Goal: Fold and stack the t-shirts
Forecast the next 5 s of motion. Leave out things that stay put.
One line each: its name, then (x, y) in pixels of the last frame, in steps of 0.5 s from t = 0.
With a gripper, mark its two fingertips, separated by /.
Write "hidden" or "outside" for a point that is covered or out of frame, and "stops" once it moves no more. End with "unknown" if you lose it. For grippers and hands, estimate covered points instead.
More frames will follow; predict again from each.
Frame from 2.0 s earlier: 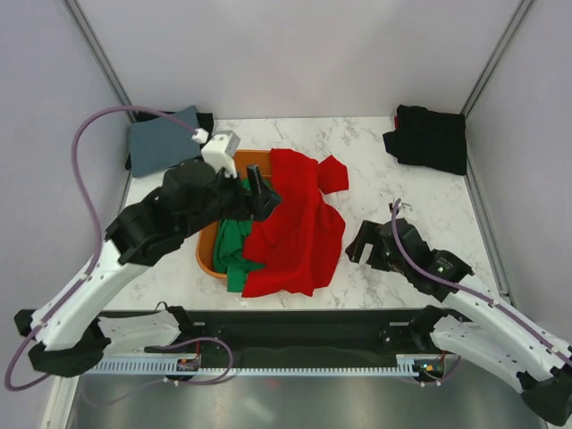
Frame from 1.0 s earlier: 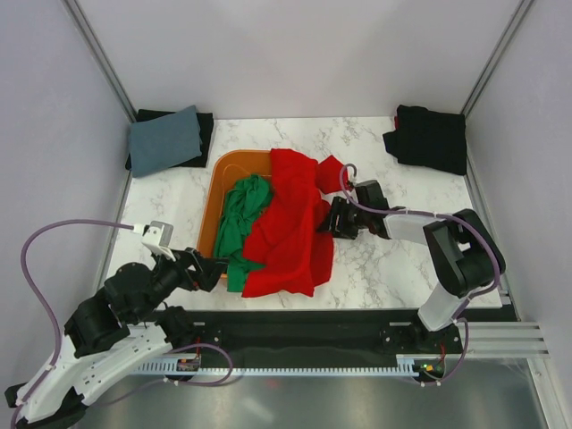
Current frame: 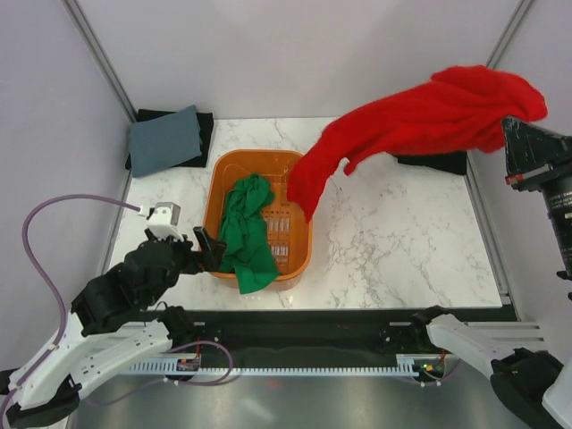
red t-shirt: (416, 125) (402, 232) (389, 239) (383, 240) (362, 243) (360, 245) stops
orange plastic basket: (258, 217) (258, 217) (258, 217) (238, 207) (144, 241) (141, 243) (143, 241) (117, 244) (112, 245) stops
green t-shirt: (247, 234) (247, 234) (247, 234) (230, 219) (143, 257) (143, 255) (141, 253) (117, 255) stops
robot's left gripper: (194, 242)/(225, 242) (239, 225)/(269, 229) (295, 242)/(314, 248) (274, 248)/(274, 248) (197, 261)/(198, 261) (181, 263)/(204, 260) (235, 246)/(254, 245) (190, 260)/(210, 251) (194, 251)/(211, 242) (212, 247)/(231, 243) (203, 250)/(221, 246)
robot's right gripper: (502, 112)/(502, 112) (464, 161)/(464, 161) (447, 193)/(447, 193) (434, 202)/(434, 202) (422, 204)/(422, 204) (406, 226)/(406, 226) (402, 226)/(402, 226) (391, 240)/(391, 240) (367, 250)/(384, 256) (280, 243)/(300, 237) (261, 237)/(278, 229)

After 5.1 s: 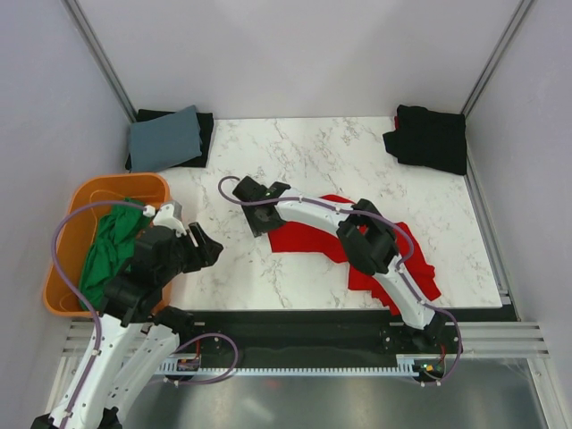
red t-shirt: (359, 248) (344, 241) (314, 221) (313, 198) (313, 199) (313, 200) (313, 200) (307, 198) (313, 171) (355, 225) (325, 257)
robot's left gripper: (203, 249)/(221, 245) (203, 248)/(220, 245) (203, 248)/(219, 244) (204, 248)/(220, 244) (238, 231)/(255, 226) (256, 210)/(269, 202) (269, 200)/(269, 200) (253, 179)/(253, 179) (190, 116)/(190, 116) (116, 135)/(116, 135) (127, 122)/(127, 122)
robot's right gripper: (262, 233)/(276, 226) (256, 219)/(256, 219) (364, 78)/(364, 78) (385, 223)/(385, 223) (378, 248)/(378, 248) (366, 251)/(366, 251) (364, 254)/(364, 254) (371, 233)/(371, 233) (468, 122)/(468, 122) outside outside

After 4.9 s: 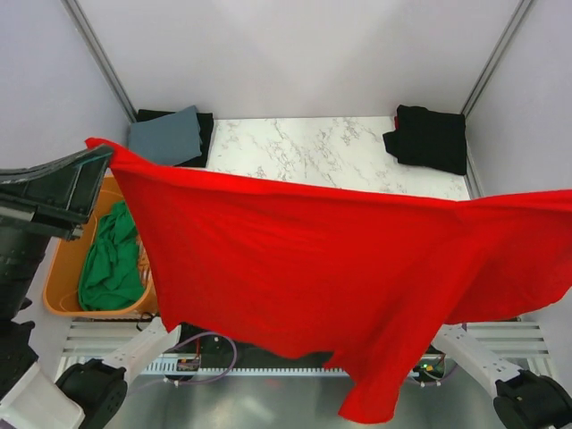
red t-shirt: (331, 259) (302, 251) (308, 259) (308, 257) (310, 257) (308, 256) (308, 255) (308, 245) (313, 218) stops
robot's left gripper: (109, 138)/(109, 138) (209, 133)/(209, 133) (208, 178)/(228, 164) (226, 218)/(246, 207) (227, 228)/(244, 217) (216, 228)/(234, 217) (226, 193)/(243, 183) (235, 175)/(250, 164) (226, 154)/(240, 141) (208, 211)/(226, 198) (204, 265)/(222, 252)
robot's right gripper: outside (378, 103)/(378, 103) (360, 148)/(390, 147) (349, 207)/(376, 210) (374, 213)/(400, 221) (367, 197)/(394, 200) (349, 184)/(374, 187) (333, 145)/(356, 150) (332, 106)/(352, 114) (381, 129)/(407, 146) (340, 279)/(369, 287)

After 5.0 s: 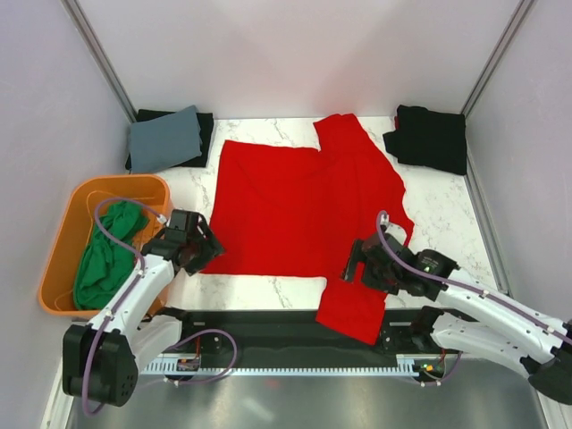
red t-shirt: (313, 218) (313, 218) (313, 218) (313, 218) (313, 218) (313, 218) (313, 218) (313, 218) (313, 218) (314, 213) (313, 206)
robot's left gripper: (204, 265)/(222, 251) (202, 255)/(219, 242) (213, 254)/(227, 244) (205, 245)/(225, 235) (210, 285)/(230, 276) (212, 283)/(231, 273) (214, 277)/(231, 266) (218, 271)/(229, 264) (227, 257)/(227, 257) stops
robot's right gripper: (342, 277)/(371, 285) (336, 285)/(365, 293) (337, 284)/(366, 293) (336, 269)/(365, 277) (344, 276)/(373, 284) (348, 293)/(377, 301) (344, 294)/(373, 301) (347, 296)/(376, 303) (348, 297)/(377, 303) (350, 261)/(378, 268) (354, 242)/(383, 249)

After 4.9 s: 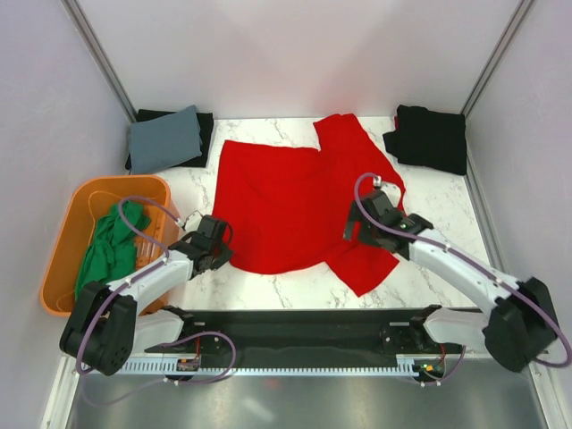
red t-shirt: (313, 206) (313, 206) (313, 206) (312, 209) (311, 207) (313, 200) (313, 192) stops
robot's left gripper: (228, 256)/(228, 256) (228, 256)/(228, 256) (228, 256)/(228, 256) (224, 259)/(224, 259) (223, 251)/(223, 251) (227, 232)/(227, 232) (223, 213)/(223, 213) (216, 205)/(232, 199) (207, 237)/(228, 225) (209, 245)/(230, 232) (209, 241)/(222, 232)
robot's right gripper: (348, 233)/(377, 239) (369, 273)/(395, 282) (377, 267)/(379, 268) (378, 276)/(378, 276) (380, 257)/(380, 257) (372, 217)/(372, 217) (370, 176)/(370, 176) (352, 151)/(379, 151) (396, 225)/(418, 239) (395, 234)/(407, 245) (402, 235)/(402, 235)

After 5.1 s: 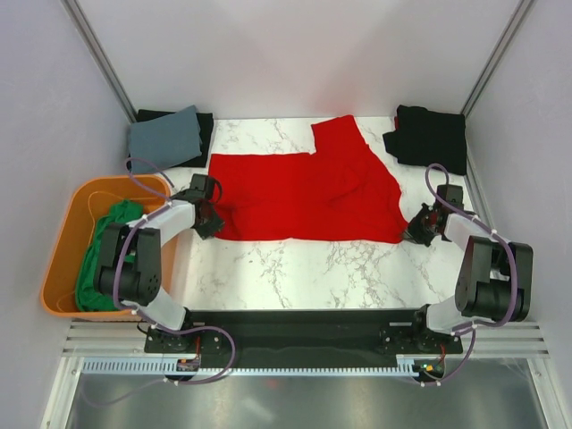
red t-shirt: (312, 189) (312, 196) (309, 220) (311, 238) (310, 239) (310, 239) (310, 239) (311, 239) (315, 238) (330, 226) (329, 226)
robot's left gripper: (213, 234)/(218, 231) (210, 196)/(210, 196) (207, 253)/(208, 252) (199, 255)/(217, 239) (216, 266)/(231, 256) (214, 247)/(231, 242) (209, 243)/(224, 239) (206, 242)/(221, 238) (213, 239)/(227, 235) (236, 183)/(252, 179) (227, 167)/(240, 162)
robot's right gripper: (402, 236)/(402, 236) (422, 189)/(422, 189) (418, 247)/(418, 247) (415, 220)/(435, 242) (366, 183)/(390, 195) (341, 143)/(363, 150) (331, 139)/(347, 143) (329, 149)/(329, 149) (384, 159)/(384, 159) (387, 143)/(387, 143) (363, 152)/(363, 152)

